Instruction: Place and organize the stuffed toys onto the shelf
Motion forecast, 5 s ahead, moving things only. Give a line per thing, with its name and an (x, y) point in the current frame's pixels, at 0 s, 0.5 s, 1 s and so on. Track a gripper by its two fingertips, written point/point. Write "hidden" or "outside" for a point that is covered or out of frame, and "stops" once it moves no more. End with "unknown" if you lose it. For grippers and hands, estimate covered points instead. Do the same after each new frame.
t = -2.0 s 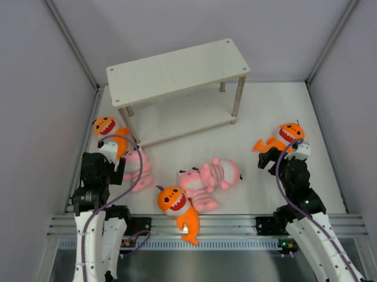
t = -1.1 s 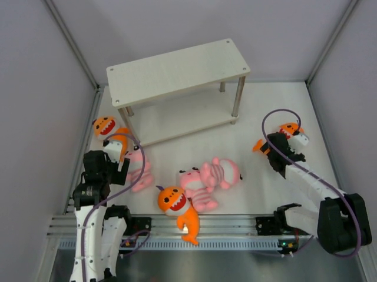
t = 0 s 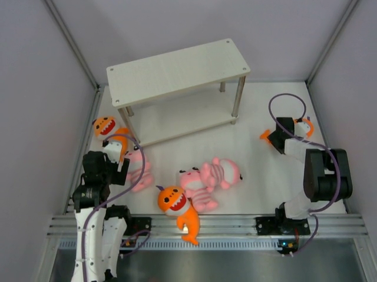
orange shark plush: (291, 130) (291, 115) (277, 47) (227, 33) (219, 48) (215, 54) stops
orange shark plush: (179, 210) (179, 210) (179, 210) (179, 210) (179, 210) (179, 210) (179, 210) (179, 210) (179, 210) (177, 207) (151, 148)
robot's left gripper: (98, 168)/(121, 172) (95, 165)/(119, 170) (95, 162)/(119, 167) (98, 162)/(121, 167) (98, 162)/(122, 167) (97, 163)/(121, 167) (90, 171)/(114, 173) (87, 173)/(112, 174) (88, 173)/(112, 174) (88, 173)/(113, 173) (84, 169)/(110, 169)
robot's right gripper: (274, 139)/(280, 146) (278, 130)/(281, 133) (267, 77)/(271, 77) (220, 65)/(223, 64) (213, 74)/(227, 66) (239, 79)/(259, 72) (198, 179)/(207, 164) (187, 226)/(194, 208) (187, 231)/(197, 217) (191, 226)/(193, 223) (172, 187)/(172, 186)

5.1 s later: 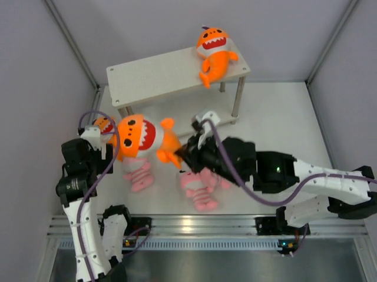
orange shark plush: (147, 139) (167, 56) (166, 57) (168, 59) stops
orange shark plush: (111, 135) (112, 136) (112, 136) (112, 136) (110, 137) (105, 140) (100, 142) (94, 127) (104, 96) (123, 61) (121, 64)
robot's left gripper: (81, 162)/(107, 162) (87, 144)/(111, 144) (94, 135)/(115, 135) (91, 124)/(112, 124) (94, 128)/(113, 128) (102, 137)/(103, 137) (90, 138)/(92, 138) (78, 125)/(81, 125) (89, 124)/(92, 124) (69, 121)/(102, 125) (69, 124)/(102, 127)
robot's right gripper: (176, 149)/(177, 148) (174, 81)/(174, 81) (168, 82)/(178, 80) (169, 77)/(187, 71) (172, 85)/(190, 78) (168, 94)/(186, 84) (148, 125)/(163, 108) (121, 162)/(136, 137) (112, 150)/(122, 140) (123, 97)/(123, 96) (122, 89)/(126, 89)

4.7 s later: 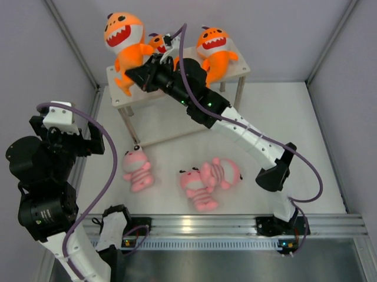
orange shark plush: (126, 49) (116, 75) (122, 76) stops
pink striped frog plush: (221, 173) (221, 173) (221, 173) (221, 173) (221, 173) (221, 173) (221, 173) (221, 173) (221, 173) (221, 169) (211, 138)
robot's left gripper: (67, 123)/(101, 126) (71, 126)/(103, 129) (80, 123)/(109, 126) (91, 109)/(117, 118) (118, 92)/(140, 104) (114, 90)/(136, 101) (111, 87)/(134, 100) (93, 107)/(120, 119) (80, 133)/(107, 141) stops
robot's right gripper: (126, 73)/(127, 73) (124, 91)/(134, 91) (130, 93)/(143, 93) (161, 79)/(178, 76) (170, 67)/(187, 65) (170, 73)/(186, 71) (185, 69)/(206, 65) (210, 134)/(230, 126) (205, 181)/(221, 170) (214, 173)/(215, 173) (210, 150)/(210, 150)

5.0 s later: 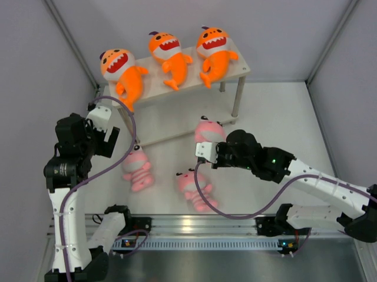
pink striped frog plush: (211, 139) (209, 119) (206, 106) stops
pink striped frog plush: (196, 190) (196, 190) (196, 190) (196, 190) (196, 190) (196, 190) (195, 188) (193, 185) (185, 142) (183, 116) (184, 112)
robot's left gripper: (82, 133)/(109, 141) (85, 137)/(111, 145) (85, 137)/(110, 145) (89, 141)/(113, 149) (94, 170)/(118, 176) (94, 175)/(117, 180) stops
robot's right gripper: (211, 151)/(211, 151) (213, 130)/(213, 130) (215, 117)/(213, 112) (218, 127)/(215, 113) (206, 187)/(200, 171) (206, 216)/(201, 197) (208, 215)/(204, 197) (201, 198)/(201, 197) (188, 149)/(188, 149) (188, 125)/(188, 125) (190, 130)/(188, 118)

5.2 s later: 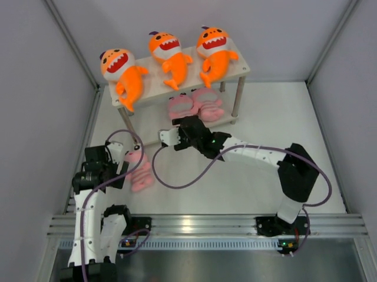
pink striped frog plush: (138, 169) (138, 169) (138, 169) (139, 168) (145, 162) (155, 149) (152, 124) (150, 119) stops
robot's left gripper: (96, 176)/(118, 181) (92, 175)/(114, 178) (91, 175)/(114, 178) (92, 175)/(114, 178) (92, 175)/(114, 178) (93, 175)/(115, 178) (95, 175)/(117, 178) (95, 175)/(117, 178) (95, 175)/(117, 178) (92, 173)/(115, 175) (92, 172)/(115, 174)
robot's right gripper: (186, 134)/(185, 118) (158, 186)/(151, 170) (149, 186)/(144, 172) (146, 180)/(146, 179) (155, 173)/(154, 172) (167, 156)/(167, 155) (158, 135)/(158, 134) (161, 138)/(157, 125) (164, 163)/(163, 140) (224, 149)/(243, 137) (263, 137)/(287, 140)

